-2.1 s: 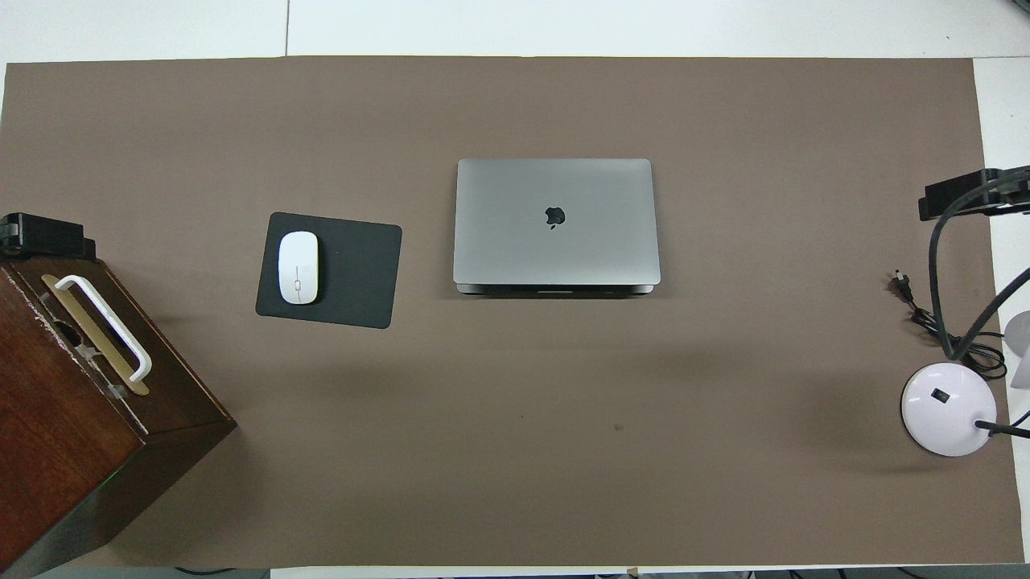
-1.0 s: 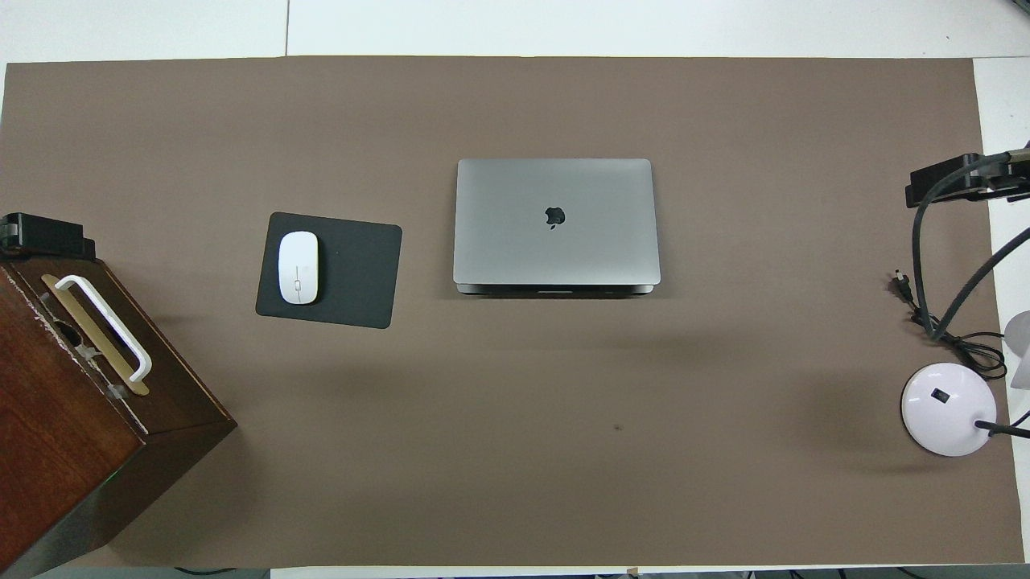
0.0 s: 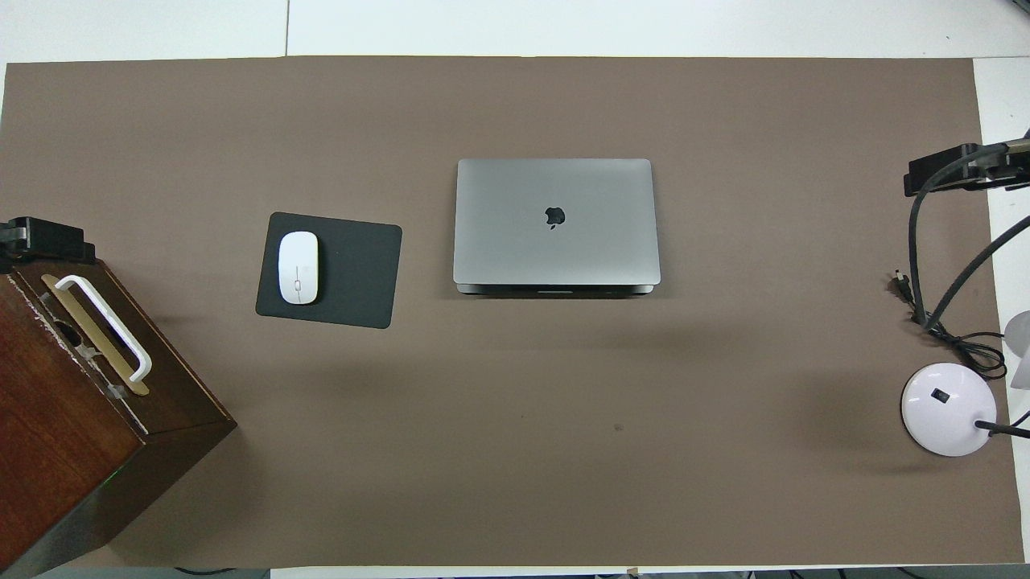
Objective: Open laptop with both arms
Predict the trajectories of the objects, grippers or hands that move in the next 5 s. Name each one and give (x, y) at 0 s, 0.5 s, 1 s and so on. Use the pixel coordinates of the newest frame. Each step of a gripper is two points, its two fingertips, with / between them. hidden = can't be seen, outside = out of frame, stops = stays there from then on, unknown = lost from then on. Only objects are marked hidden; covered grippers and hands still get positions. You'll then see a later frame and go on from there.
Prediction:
robot's left gripper: (84, 252)/(8, 261) (61, 230)/(58, 230) (74, 204)/(73, 204) (190, 240)/(189, 240) (289, 291)/(289, 291) (357, 306)/(356, 305) (412, 315)/(411, 314) (430, 314)/(429, 314) (441, 297)/(440, 297) (460, 294)/(460, 294) (466, 288)/(466, 288)
robot's right gripper: (1008, 178)/(913, 185) (1006, 179)/(911, 185) (1003, 179)/(909, 185) (1002, 179)/(908, 185) (907, 131)/(823, 110) (660, 115)/(611, 53) (578, 139)/(553, 75) (545, 208)/(529, 146) (557, 235)/(546, 181) (548, 268)/(539, 217) (547, 297)/(541, 249)

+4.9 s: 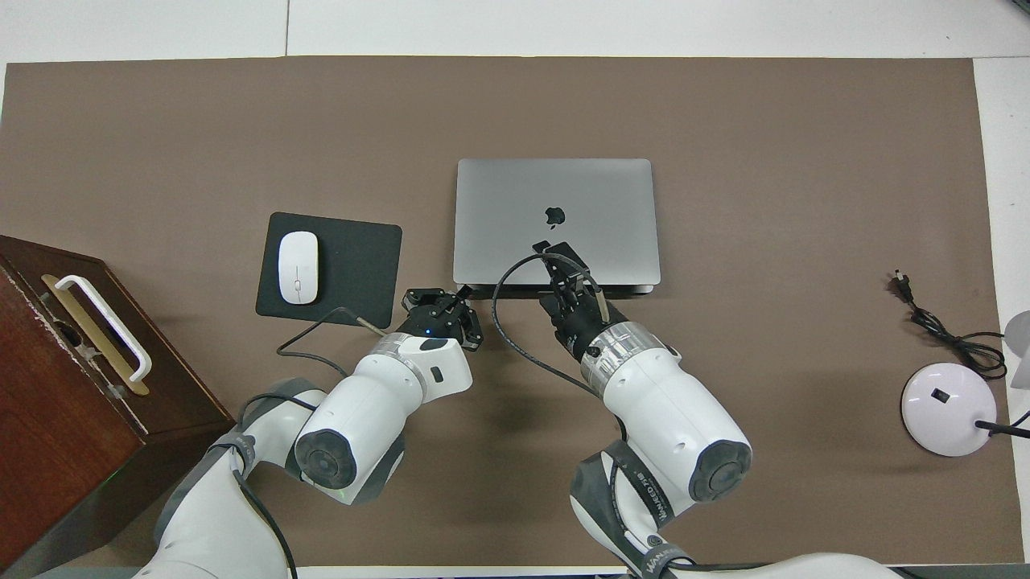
silver laptop: (557, 227) (557, 227) (557, 227) (557, 227) (557, 227) (558, 225) (558, 225) (558, 225) (558, 221) (558, 214) (558, 205)
robot's right gripper: (545, 295)/(539, 246) (550, 304)/(544, 256) (552, 309)/(545, 262) (549, 302)/(542, 255) (554, 275)/(549, 226) (549, 243)/(541, 188) (548, 205)/(539, 143) (540, 177)/(529, 112) (541, 160)/(528, 94) (543, 144)/(529, 76) (571, 127)/(554, 58)

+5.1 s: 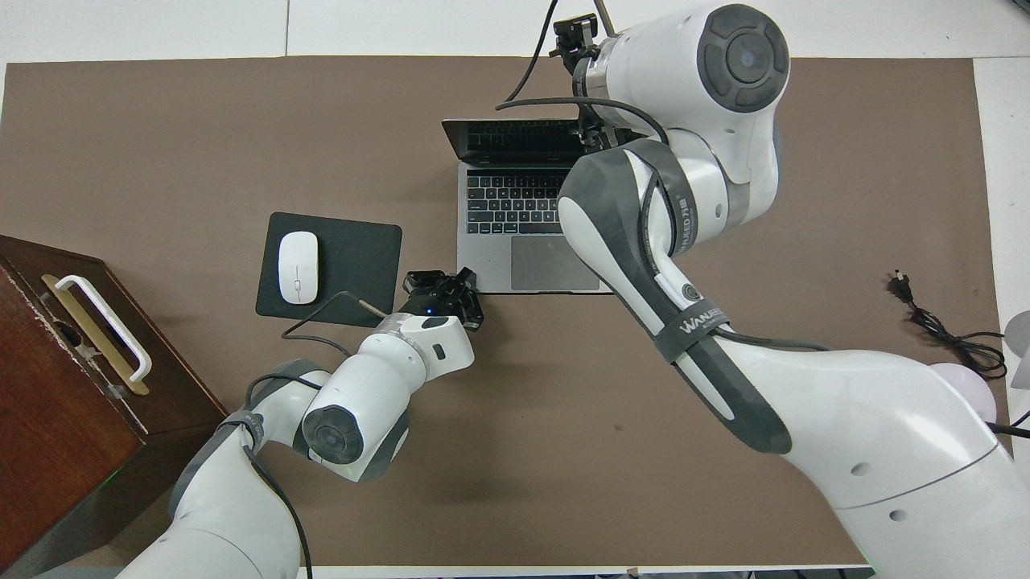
robot's left gripper: (465, 271)/(465, 271) (465, 271)/(465, 271) (465, 271)/(465, 271) (465, 271)/(465, 271) (458, 259)/(458, 259) (448, 236)/(448, 236) (422, 228)/(421, 228) (363, 219)/(362, 218) (257, 219)/(256, 219) (134, 237)/(134, 237) (100, 248)/(61, 242)
robot's right gripper: (576, 125)/(559, 56) (587, 117)/(569, 48) (593, 125)/(571, 55) (692, 125)/(636, 61) (913, 135)/(811, 121) outside/(940, 117) (1015, 131)/(912, 164) (1003, 205)/(911, 223) (1018, 208)/(924, 227) (1010, 210)/(916, 226) (1017, 218)/(922, 229)

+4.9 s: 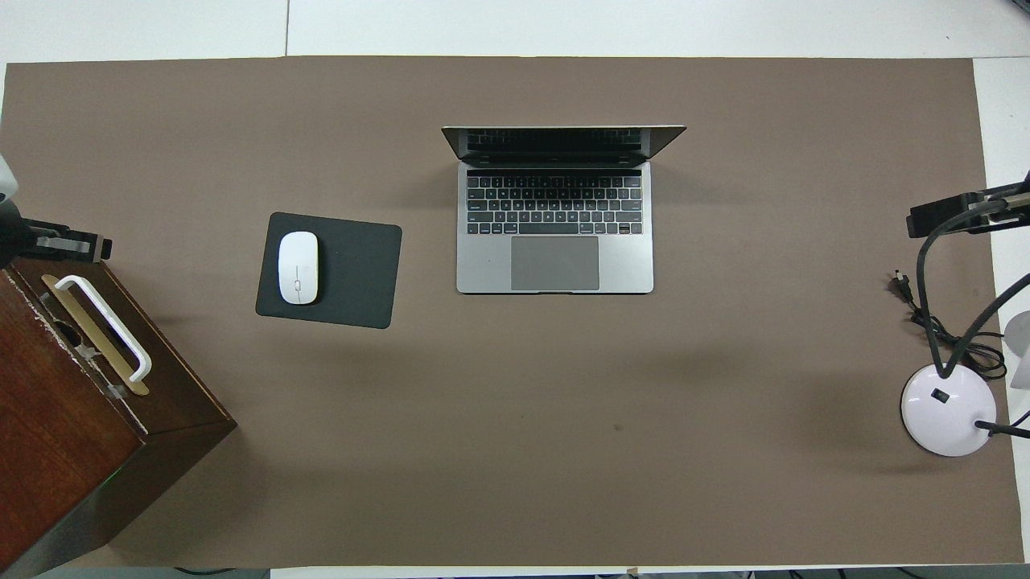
robot's left gripper: (101, 247)/(84, 244) (101, 253)/(18, 243) (95, 249)/(10, 253) (110, 260)/(25, 268) (112, 264)/(28, 270) (94, 263)/(6, 270) (97, 280)/(10, 287) (103, 277)/(17, 284) stops

